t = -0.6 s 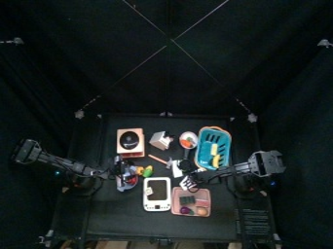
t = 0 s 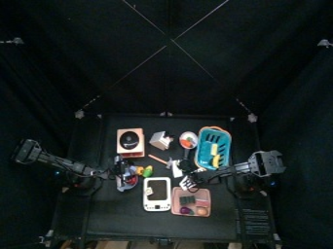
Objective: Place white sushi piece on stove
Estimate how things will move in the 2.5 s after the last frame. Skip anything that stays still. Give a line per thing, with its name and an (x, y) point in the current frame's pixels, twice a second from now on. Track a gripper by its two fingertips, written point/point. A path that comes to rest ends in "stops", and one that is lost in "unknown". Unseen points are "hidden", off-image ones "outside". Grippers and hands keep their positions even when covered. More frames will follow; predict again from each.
white sushi piece: (177, 173) (177, 173) (172, 179) (162, 185) (159, 186) (159, 188)
robot's right gripper: (185, 184)/(190, 180) (185, 184)/(190, 180) (176, 185)/(180, 181) (162, 190)/(165, 186) (160, 192)/(164, 188) (160, 192)/(164, 188)

